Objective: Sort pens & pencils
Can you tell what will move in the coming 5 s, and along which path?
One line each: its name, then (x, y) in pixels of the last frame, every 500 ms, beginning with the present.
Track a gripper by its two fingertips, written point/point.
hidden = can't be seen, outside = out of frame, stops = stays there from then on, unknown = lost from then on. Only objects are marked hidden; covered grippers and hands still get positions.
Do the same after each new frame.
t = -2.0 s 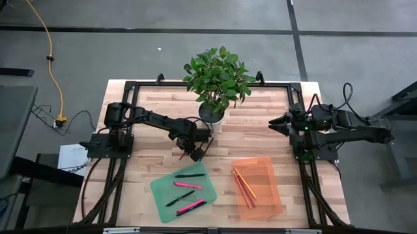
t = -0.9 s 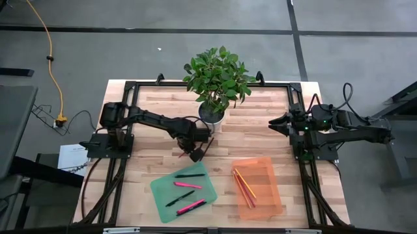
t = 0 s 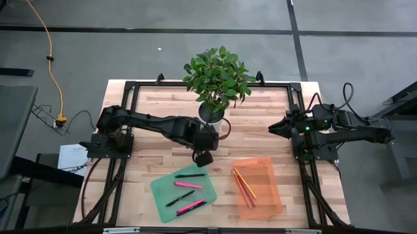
red pencil: hidden (217, 144) (216, 136) (225, 140) (226, 142) (227, 142) (227, 143) (227, 144) (226, 145) (227, 146) (237, 146)
robot's left gripper: (204, 143)/(204, 144) (210, 148)/(210, 149) (210, 137)/(210, 137) (218, 143)/(218, 143) (220, 144)/(220, 144) (220, 145)/(220, 145) (221, 146)/(221, 146) (221, 147)/(221, 147) (221, 147)/(221, 147) (218, 141)/(218, 141) (199, 129)/(199, 129)
robot's right gripper: (268, 131)/(268, 128) (253, 128)/(253, 126) (243, 146)/(241, 143) (229, 150)/(230, 144) (231, 147)/(231, 138) (230, 146)/(230, 137) (230, 144)/(230, 136) (230, 143)/(230, 137) (230, 141)/(230, 141) (230, 142)/(230, 141) (239, 138)/(239, 138)

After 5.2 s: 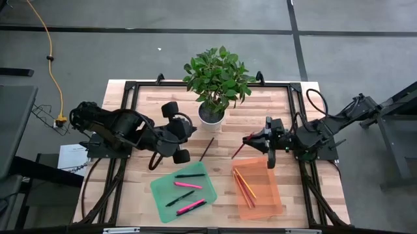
red pencil: (242, 146) (252, 166) (255, 183) (257, 190) (259, 186) (258, 179) stops
robot's left gripper: (196, 128)/(196, 128) (193, 127)/(193, 127) (192, 127)/(192, 127) (192, 129)/(192, 129) (192, 129)/(192, 129) (186, 127)/(186, 127) (153, 105)/(153, 105) (168, 138)/(168, 138) (189, 138)/(189, 138) (200, 142)/(200, 142) (207, 145)/(207, 145)
robot's right gripper: (243, 140)/(243, 140) (251, 159)/(251, 159) (251, 179)/(251, 179) (252, 185)/(252, 184) (256, 189)/(257, 187) (253, 188)/(256, 184) (252, 158)/(254, 153) (260, 134)/(262, 130) (259, 136)/(262, 132) (268, 132)/(270, 127) (276, 128)/(278, 123)

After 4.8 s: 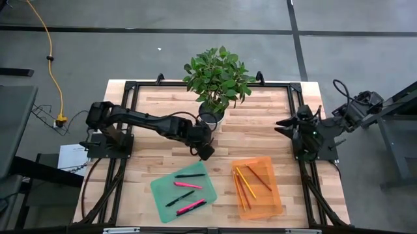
robot's left gripper: (205, 143)/(205, 143) (210, 144)/(210, 144) (209, 148)/(209, 148) (208, 147)/(208, 147) (207, 145)/(207, 145) (206, 146)/(206, 147) (203, 146)/(206, 149) (202, 151)/(205, 153) stops

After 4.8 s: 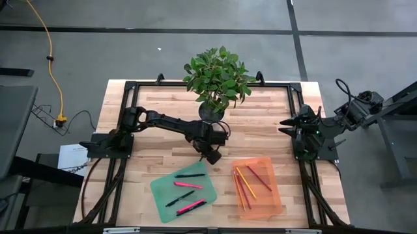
dark brown pencil: (207, 150) (209, 152) (210, 153) (209, 152) (209, 151) (206, 151) (205, 150) (210, 148) (216, 146) (225, 142) (236, 138)
robot's left gripper: (203, 151)/(205, 154) (203, 154)/(205, 156) (207, 154)/(209, 156) (207, 156)/(209, 158) (202, 154)/(204, 157) (199, 154)/(200, 155) (199, 153)/(200, 154) (202, 148)/(203, 149) (208, 143)/(208, 143) (218, 146)/(218, 146) (229, 144)/(229, 144)
robot's right gripper: (278, 129)/(279, 124) (278, 129)/(279, 124) (278, 129)/(279, 123) (278, 129)/(279, 123) (278, 129)/(279, 123) (278, 129)/(279, 123) (278, 129)/(279, 123) (278, 128)/(279, 122) (278, 128)/(279, 123) (278, 131)/(279, 126) (276, 138)/(276, 133)

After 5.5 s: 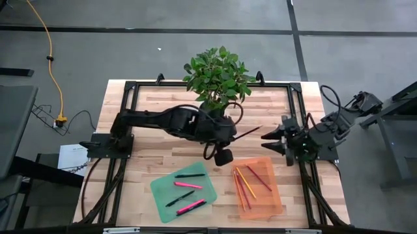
dark brown pencil: (247, 133) (250, 131) (251, 135) (251, 135) (251, 136) (251, 138) (251, 147) (251, 156) (252, 169) (255, 182) (257, 187)
robot's left gripper: (233, 140)/(233, 140) (237, 138)/(237, 138) (238, 141)/(238, 141) (239, 142)/(239, 142) (239, 142)/(239, 142) (238, 142)/(238, 142) (223, 138)/(223, 138) (205, 125)/(205, 125) (194, 113)/(194, 118) (181, 102)/(182, 111) (168, 94)/(169, 102)
robot's right gripper: (262, 144)/(262, 138) (256, 142)/(255, 135) (253, 137)/(252, 130) (253, 138)/(252, 130) (254, 137)/(253, 131) (253, 135)/(253, 134) (252, 138)/(252, 138) (253, 150)/(253, 150) (255, 162)/(255, 162) (255, 175)/(255, 175) (259, 181)/(259, 181)

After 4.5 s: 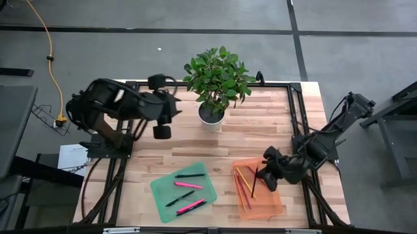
dark brown pencil: (255, 182) (257, 187) (248, 181) stops
robot's left gripper: (181, 102)/(182, 111) (168, 94)/(169, 102) (164, 91)/(164, 100) (135, 77)/(137, 85) (123, 76)/(125, 84) (150, 103)/(150, 110) (152, 114)/(152, 120) (153, 118)/(152, 124) (150, 117)/(150, 124) (154, 121)/(155, 128) (159, 128)/(160, 135)
robot's right gripper: (255, 175)/(255, 175) (259, 181)/(259, 181) (255, 181)/(258, 179) (259, 148)/(259, 144) (304, 124)/(299, 115) (296, 134)/(290, 128) (291, 141)/(285, 136) (291, 140)/(284, 136) (291, 128)/(285, 126) (290, 124)/(285, 123) (290, 124)/(285, 122)

